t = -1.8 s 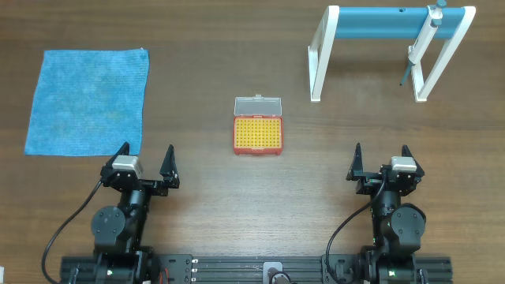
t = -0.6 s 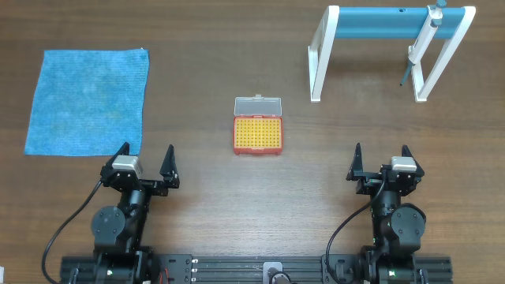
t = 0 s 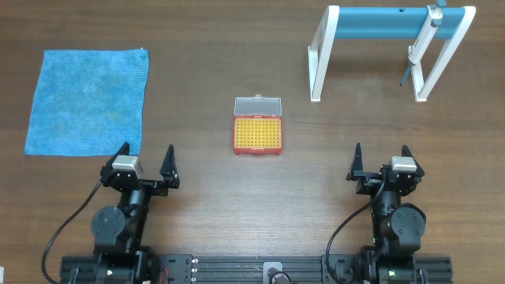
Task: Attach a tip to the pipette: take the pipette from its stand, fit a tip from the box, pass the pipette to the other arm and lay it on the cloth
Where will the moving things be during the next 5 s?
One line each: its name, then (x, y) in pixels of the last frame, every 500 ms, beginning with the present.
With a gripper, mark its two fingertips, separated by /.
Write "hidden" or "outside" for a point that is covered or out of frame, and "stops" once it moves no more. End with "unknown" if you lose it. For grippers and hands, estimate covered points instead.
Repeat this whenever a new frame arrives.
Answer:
white and blue pipette: (424, 39) (424, 39) (424, 39) (424, 39) (424, 39) (424, 39) (424, 39) (424, 39) (425, 39) (379, 58) (334, 77)
robot's right gripper: (360, 145)/(401, 147) (361, 145)/(402, 147) (384, 112)/(431, 119) (435, 76)/(480, 78) (400, 62)/(441, 54) (402, 52)/(442, 47) (402, 46)/(438, 42) (409, 45)/(430, 43) (414, 45)/(424, 44) (416, 45)/(423, 44) (398, 28)/(405, 25)

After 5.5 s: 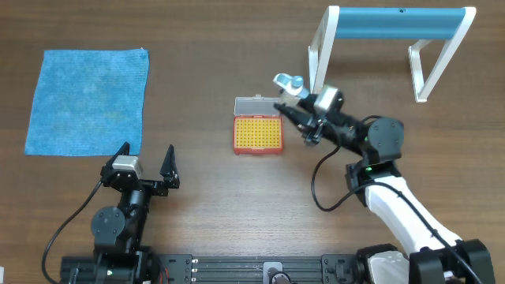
white and blue pipette: (289, 96) (270, 103) (255, 108) (255, 108) (253, 108) (253, 109) (253, 110) (253, 109) (255, 101) (253, 90) (242, 89)
yellow pipette tip: (256, 132) (256, 132) (256, 132) (256, 132) (256, 132) (256, 132) (256, 132) (256, 131) (256, 126) (256, 121) hidden
robot's left gripper: (129, 140)/(170, 143) (129, 140)/(170, 143) (129, 140)/(170, 143) (129, 140)/(170, 143) (129, 140)/(170, 143) (129, 140)/(170, 143) (129, 140)/(170, 143) (129, 140)/(170, 143) (129, 140)/(170, 143) (129, 140)/(170, 143) (141, 137)/(179, 145)
robot's right gripper: (276, 101)/(279, 95) (254, 110)/(257, 105) (247, 116)/(249, 111) (249, 113)/(251, 109) (247, 115)/(249, 111) (247, 116)/(249, 111) (247, 116)/(249, 112) (247, 116)/(249, 111) (248, 112)/(250, 107) (244, 81)/(247, 76) (229, 101)/(231, 95)

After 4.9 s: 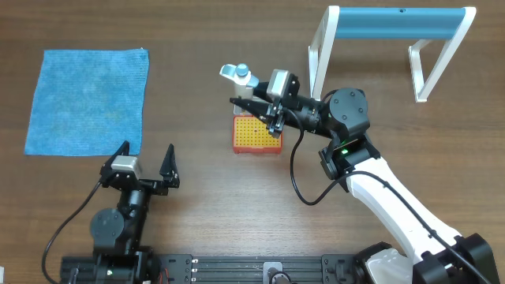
white and blue pipette: (243, 85) (240, 106) (237, 127) (228, 127) (217, 124) (199, 107) (154, 103) (109, 80) (95, 92) (104, 92) (110, 90)
yellow pipette tip: hidden hidden hidden hidden hidden (215, 144) (173, 163) (116, 151) (97, 161) (105, 154) (112, 149)
robot's left gripper: (129, 138)/(171, 142) (164, 145)/(195, 185) (216, 93)/(225, 142) (242, 115)/(241, 143) (241, 124)/(241, 134) (216, 95)/(218, 104) (154, 74)/(160, 75) (110, 50)/(118, 50) (96, 75)/(103, 74) (107, 75)/(113, 74) (111, 68)/(117, 68)
robot's right gripper: (233, 96)/(235, 90) (232, 114)/(233, 108) (230, 143)/(230, 136) (217, 146)/(217, 140) (217, 156)/(215, 127) (260, 112)/(276, 82) (345, 121)/(387, 107) (349, 138)/(387, 134) (336, 159)/(371, 157) (344, 161)/(380, 163) (344, 161)/(380, 163)

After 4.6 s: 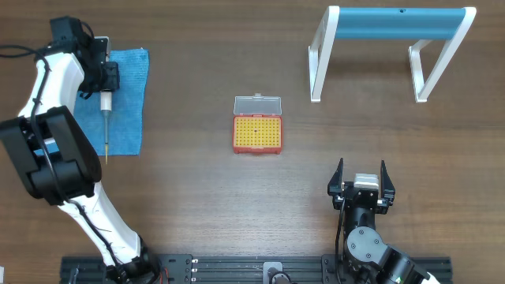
white and blue pipette: (106, 92) (111, 89) (118, 94) (124, 98) stops
yellow pipette tip: (107, 154) (113, 148) (121, 149) (128, 150) stops
robot's left gripper: (108, 75)/(114, 75) (113, 71)/(119, 70) (115, 77)/(125, 75) (113, 80)/(134, 77) (78, 56)/(121, 55) (17, 119)/(94, 125) (30, 153)/(108, 160) (109, 131)/(166, 148) (111, 133)/(158, 137) (110, 143)/(152, 139) (110, 143)/(152, 139)

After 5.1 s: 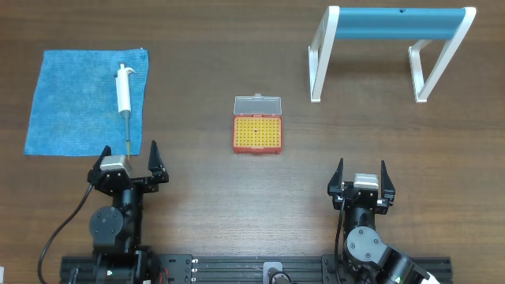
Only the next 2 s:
robot's right gripper: (344, 161)/(380, 163) (343, 148)/(380, 149) (351, 144)/(386, 140) (351, 148)/(385, 145) (351, 148)/(385, 145)

